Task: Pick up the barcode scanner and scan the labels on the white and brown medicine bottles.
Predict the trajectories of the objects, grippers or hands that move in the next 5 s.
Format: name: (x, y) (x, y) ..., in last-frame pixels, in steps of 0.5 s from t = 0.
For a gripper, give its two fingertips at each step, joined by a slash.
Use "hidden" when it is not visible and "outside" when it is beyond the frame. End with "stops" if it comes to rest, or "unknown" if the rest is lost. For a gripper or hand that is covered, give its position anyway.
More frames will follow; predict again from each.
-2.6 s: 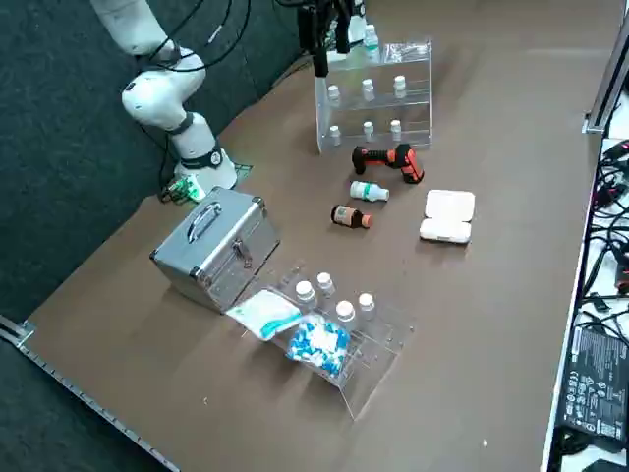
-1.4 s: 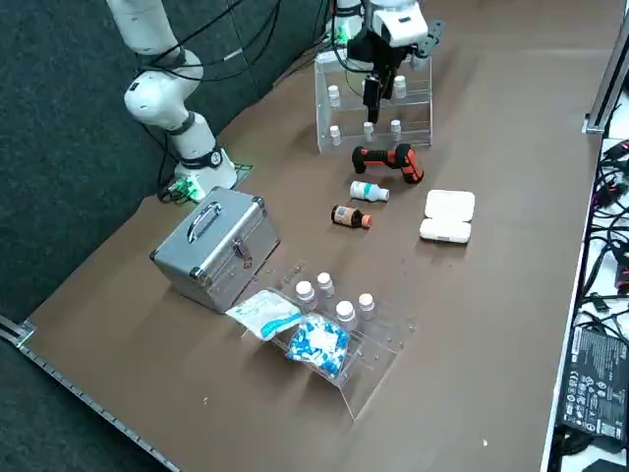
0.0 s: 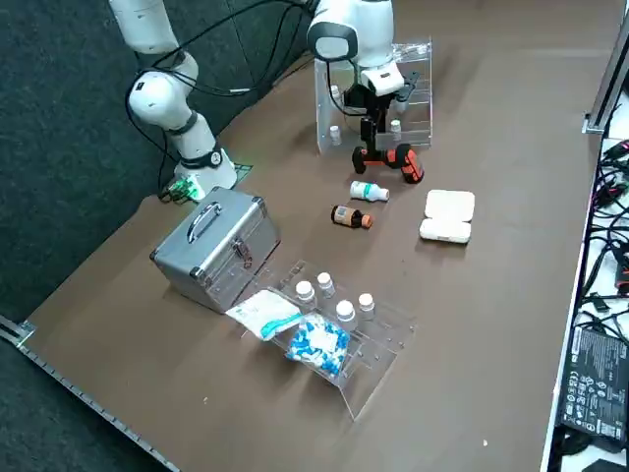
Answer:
black and orange barcode scanner: (389, 162) (389, 162) (389, 162) (389, 162) (389, 163) (390, 163) (390, 162) (392, 146) (389, 140) (380, 142) (365, 144)
gripper: (372, 154)/(382, 134) (369, 160)/(382, 141) (368, 164)/(381, 145) (367, 168)/(380, 150) (368, 173)/(381, 155) (371, 172)/(380, 159) (375, 169)/(381, 161) (377, 148)/(384, 140) (375, 142)/(382, 134) (365, 146)/(372, 137) (350, 145)/(357, 137)

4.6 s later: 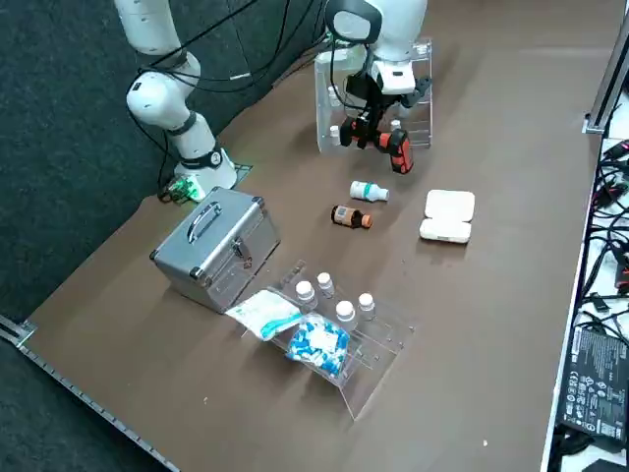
black and orange barcode scanner: (378, 143) (363, 144) (347, 146) (340, 151) (335, 154) (330, 156) (325, 164) (326, 168) (339, 157) (351, 146) (363, 140)
gripper: (362, 146)/(370, 138) (347, 145)/(355, 137) (332, 149)/(340, 141) (324, 154)/(332, 147) (323, 151)/(331, 144) (317, 154)/(325, 146) (308, 168)/(316, 159) (306, 179)/(314, 169) (307, 182)/(314, 172) (326, 161)/(332, 151) (351, 143)/(357, 134)

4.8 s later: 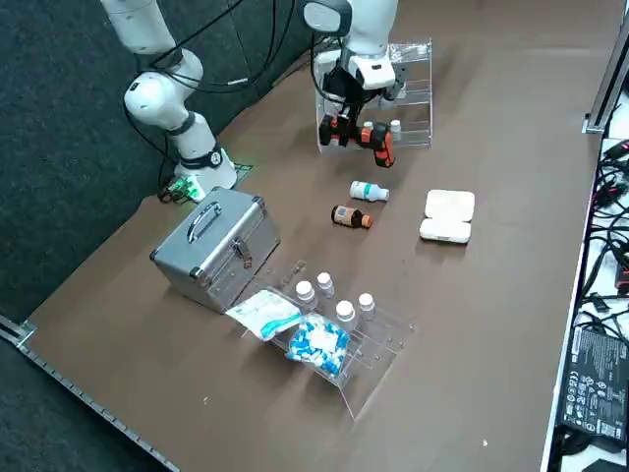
black and orange barcode scanner: (359, 139) (373, 144) (387, 150) (394, 154) (396, 157) stops
gripper: (343, 145)/(348, 135) (366, 144)/(372, 135) (377, 155)/(382, 147) (381, 157)/(386, 149) (383, 163)/(389, 155) (383, 165)/(389, 157) (380, 165)/(391, 148) (376, 131)/(387, 114) (374, 105)/(388, 86) (361, 85)/(377, 65) (358, 62)/(377, 40)

